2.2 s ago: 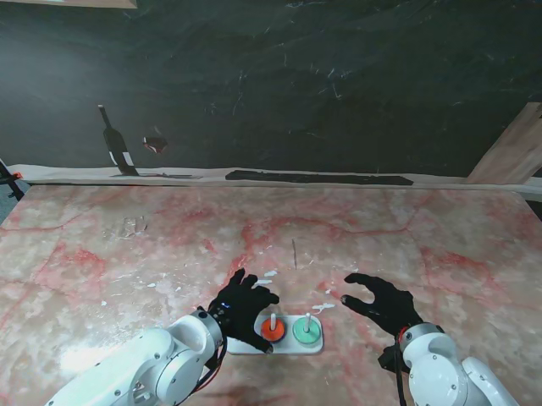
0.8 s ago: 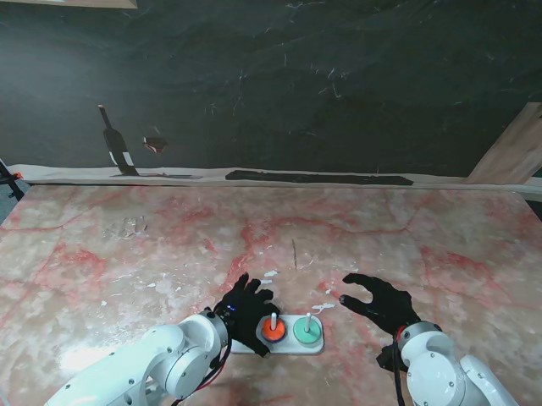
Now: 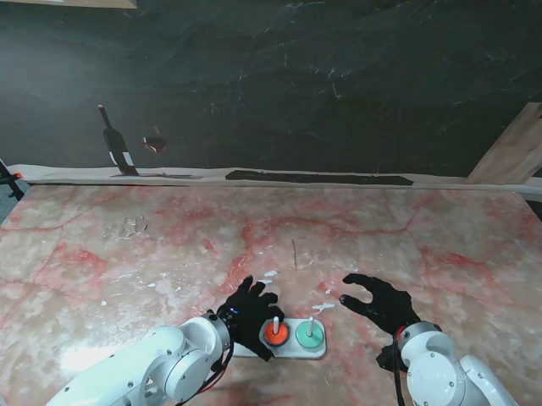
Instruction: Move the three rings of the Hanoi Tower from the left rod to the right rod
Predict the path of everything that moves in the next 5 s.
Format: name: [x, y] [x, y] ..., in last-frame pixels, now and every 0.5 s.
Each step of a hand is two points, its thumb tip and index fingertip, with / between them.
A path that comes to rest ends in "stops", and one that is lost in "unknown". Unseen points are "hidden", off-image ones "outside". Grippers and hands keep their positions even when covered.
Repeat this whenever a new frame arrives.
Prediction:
left hand: [270, 358]/[281, 319] [270, 359]/[285, 315] [270, 361]/[284, 320] [266, 361]/[281, 321] [267, 361]/[283, 323] [269, 363]/[285, 325] [270, 363]/[286, 327] [271, 363]/[287, 329] stops

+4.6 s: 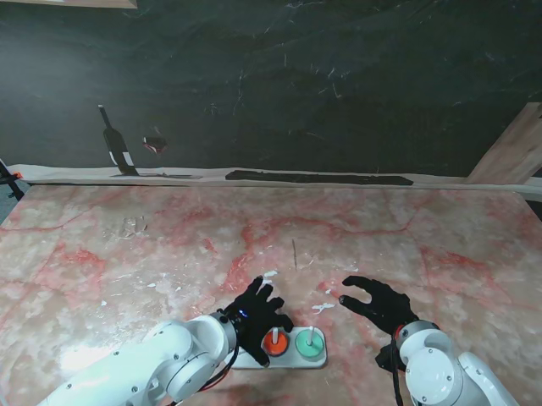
left hand: [266, 365]/[289, 329] [267, 363]/[287, 333] [267, 360]/[286, 335] [267, 359]/[285, 335] [267, 357]/[285, 333] [267, 355]/[285, 331] stops

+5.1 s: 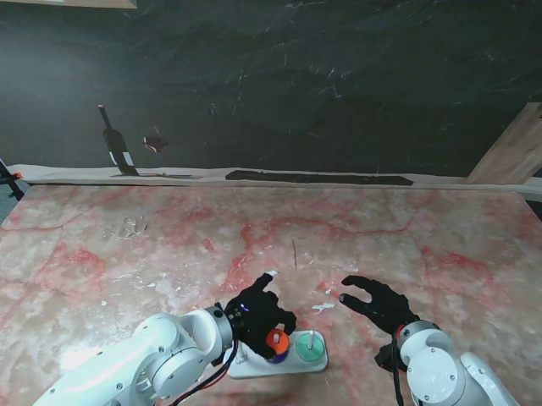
orange ring: [277, 342] [276, 338] [273, 334] [264, 331] [246, 333] [240, 337] [239, 339] [238, 340] [239, 345] [240, 352] [240, 354]
left hand: [272, 355]/[288, 331] [272, 352]/[288, 328] [268, 348]/[284, 324] [258, 346]/[275, 321] [241, 349]/[256, 323] [235, 351]/[250, 325] [236, 349]/[249, 328] [235, 343]/[247, 327] [234, 342]/[246, 326] [240, 343]/[253, 322] [251, 345]/[264, 310]

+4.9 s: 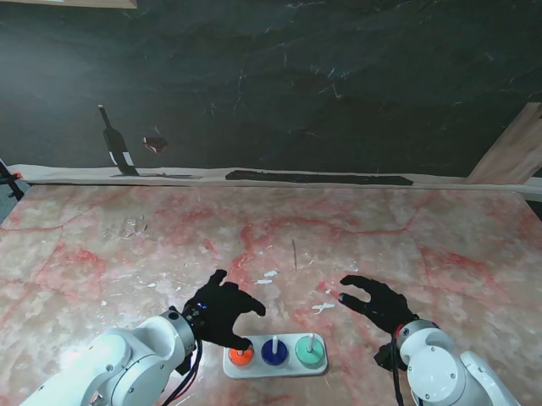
left hand: [248, 345]/[263, 313] [262, 343]/[268, 302] [248, 333]/[247, 293] [240, 334]/[238, 294] [239, 335]/[237, 295] [240, 336]/[238, 296] stops
right hand: [340, 298]/[342, 282] [337, 296]/[339, 279] [319, 315]/[317, 286] [295, 351]/[283, 303] [288, 366]/[272, 310] [287, 373]/[270, 319] [284, 375]/[269, 322] [281, 372]/[268, 322] [278, 366]/[265, 324] [277, 363]/[267, 325] [278, 361]/[268, 325]

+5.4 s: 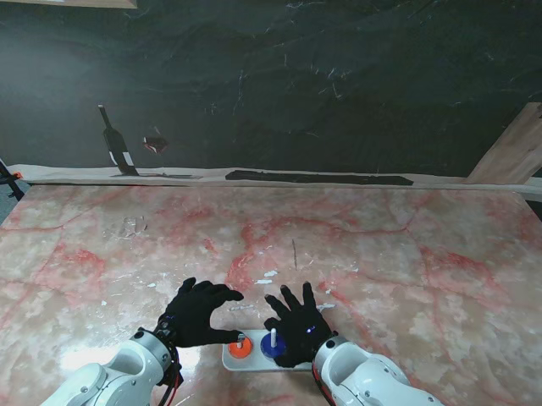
blue ring: [274, 345] [275, 346] [275, 347] [275, 347] [275, 346] [276, 345] [277, 345] [280, 343] [281, 338] [282, 335] [283, 331]
right hand: [278, 360]/[268, 325] [280, 360]/[269, 327] [283, 365]/[268, 326] [283, 364]/[267, 326] [282, 360]/[267, 326] [282, 360]/[268, 328] [284, 360]/[271, 328] [286, 357]/[273, 325] [287, 353]/[275, 321] [288, 350]/[276, 317] [289, 346]/[277, 312]

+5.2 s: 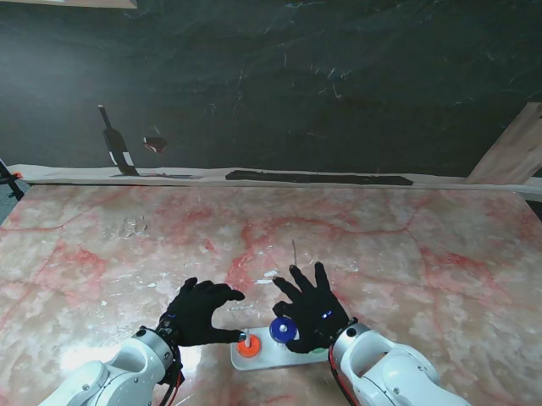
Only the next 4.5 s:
blue ring: [283, 330] [284, 328] [284, 326] [285, 324] [286, 324] [293, 322] [308, 322] [318, 323] stops
right hand: [290, 345]/[277, 311] [290, 344]/[277, 309] [290, 342]/[278, 307] [292, 340]/[279, 304] [293, 340]/[279, 304] [300, 339]/[287, 302] [314, 340]/[302, 302] [324, 341]/[312, 303] stops

